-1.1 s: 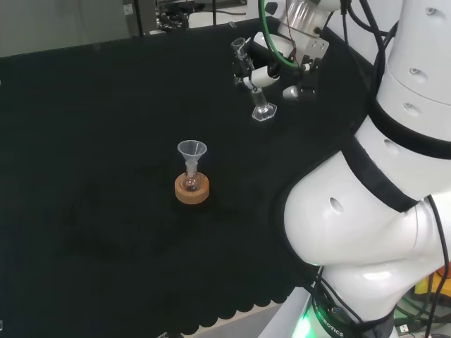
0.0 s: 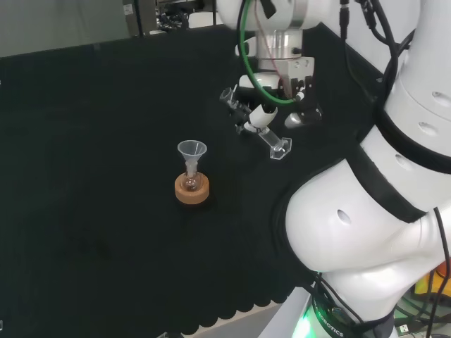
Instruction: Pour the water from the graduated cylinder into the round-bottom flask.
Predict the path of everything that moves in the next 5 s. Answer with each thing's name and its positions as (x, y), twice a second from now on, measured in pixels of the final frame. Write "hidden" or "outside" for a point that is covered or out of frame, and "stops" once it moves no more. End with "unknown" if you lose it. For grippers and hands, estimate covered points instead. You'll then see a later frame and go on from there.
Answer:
clear glass graduated cylinder: (254, 122) (249, 134) (249, 139) (248, 141) (246, 141) (245, 142) (244, 143) stops
robot's hand: (240, 130) (237, 145) (238, 150) stops

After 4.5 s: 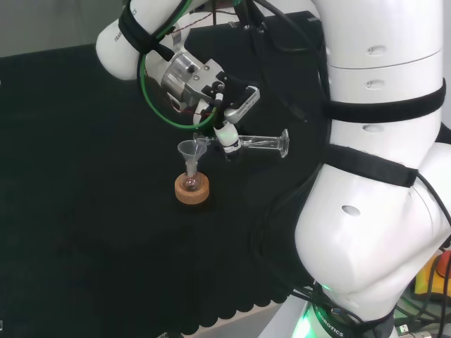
clear glass graduated cylinder: (240, 142) (241, 140) (242, 139) (243, 137) (244, 137) (244, 136) (243, 135) (241, 134) (241, 133) (240, 128) (240, 124)
robot's hand: (236, 155) (237, 153) (238, 153) (239, 151) (241, 150) (241, 150) (240, 150) (235, 149) (234, 147) (234, 144) (228, 131)

